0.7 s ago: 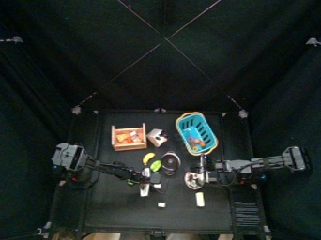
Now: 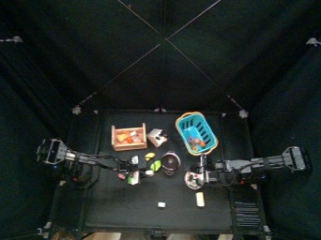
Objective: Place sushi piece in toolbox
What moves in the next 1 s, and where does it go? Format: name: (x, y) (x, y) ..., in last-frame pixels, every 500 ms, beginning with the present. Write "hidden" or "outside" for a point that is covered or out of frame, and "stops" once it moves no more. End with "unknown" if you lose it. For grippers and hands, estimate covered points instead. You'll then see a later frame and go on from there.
white sushi piece: (149, 173) (135, 143) (134, 136)
robot's left gripper: (148, 172) (134, 146) (137, 140)

